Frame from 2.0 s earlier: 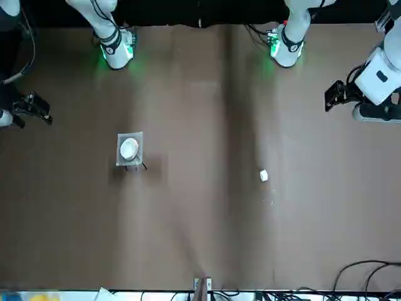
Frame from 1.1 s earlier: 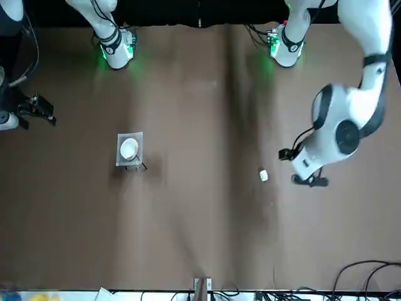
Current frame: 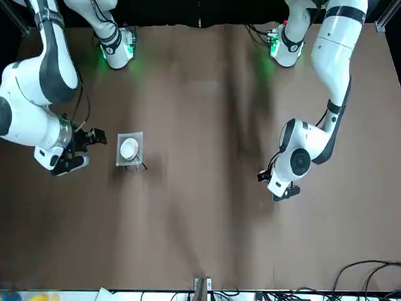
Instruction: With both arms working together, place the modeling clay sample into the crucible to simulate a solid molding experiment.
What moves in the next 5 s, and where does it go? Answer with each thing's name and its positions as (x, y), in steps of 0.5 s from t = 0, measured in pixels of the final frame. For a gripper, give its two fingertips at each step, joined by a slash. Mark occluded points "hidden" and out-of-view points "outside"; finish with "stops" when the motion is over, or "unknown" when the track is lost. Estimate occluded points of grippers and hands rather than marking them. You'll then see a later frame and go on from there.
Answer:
white crucible: (128, 149) (128, 149) (128, 149) (128, 149) (128, 149) (130, 149) (140, 150) (158, 150) (182, 150) (201, 153) (208, 155)
white modeling clay piece: (264, 176) (264, 176) (264, 176) hidden hidden hidden hidden hidden (251, 162) (238, 152) (226, 146)
left gripper: (107, 140)/(105, 144) (117, 145)/(117, 149) (122, 147)/(122, 151) (123, 147)/(122, 151) (124, 147)/(123, 152) (126, 147)/(126, 152) (135, 147)/(135, 151) (153, 147)/(153, 152) (177, 147)/(176, 152) (197, 150)/(196, 155) (205, 150)/(204, 155)
right gripper: (258, 175)/(261, 182) (256, 177)/(259, 183) (258, 176)/(260, 181) (257, 176)/(259, 181) (256, 177)/(259, 182) (257, 177)/(259, 182) (258, 180)/(261, 185) (254, 174)/(258, 180) (247, 163)/(251, 169) (230, 148)/(234, 155) (218, 142)/(222, 148)

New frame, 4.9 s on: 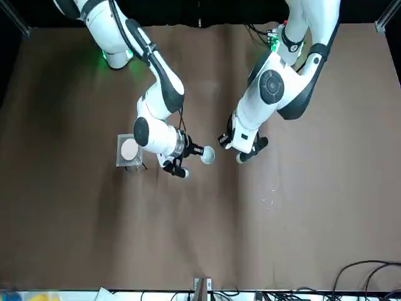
white crucible: (207, 155) (210, 153) (213, 151) (212, 152) (212, 152) (211, 155) (201, 158) (187, 162) (157, 161) (134, 158) (129, 148)
white modeling clay piece: (228, 145) (222, 148) (217, 151) (214, 153) (213, 155) (212, 157) (202, 160) (187, 162) (157, 161) (134, 157) (129, 148)
left gripper: (204, 150)/(203, 155) (207, 149)/(206, 153) (210, 146)/(209, 151) (210, 147)/(208, 152) (209, 148)/(208, 152) (208, 150)/(207, 154) (198, 154)/(197, 158) (183, 158)/(182, 163) (153, 158)/(152, 163) (130, 155)/(129, 160) (125, 147)/(125, 151)
right gripper: (220, 141)/(224, 147) (214, 144)/(217, 150) (210, 148)/(214, 153) (209, 150)/(212, 155) (208, 150)/(212, 156) (207, 150)/(211, 157) (231, 148)/(235, 155) (269, 146)/(271, 153) (309, 127)/(311, 134) (324, 110)/(324, 116) (327, 113)/(328, 120)

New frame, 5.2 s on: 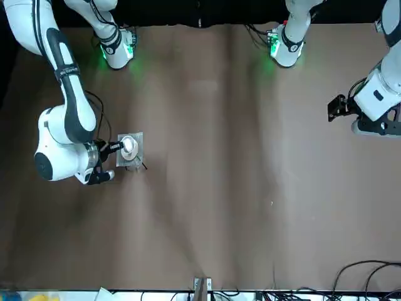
left gripper: (124, 144)/(123, 148) (125, 145)/(124, 149) (125, 145)/(124, 149) (125, 146)/(125, 150) (126, 146)/(124, 151) (124, 147)/(121, 152) (113, 148)/(112, 153) (90, 136)/(89, 141) (66, 114)/(64, 120) (62, 96)/(60, 101) (68, 88)/(66, 93)

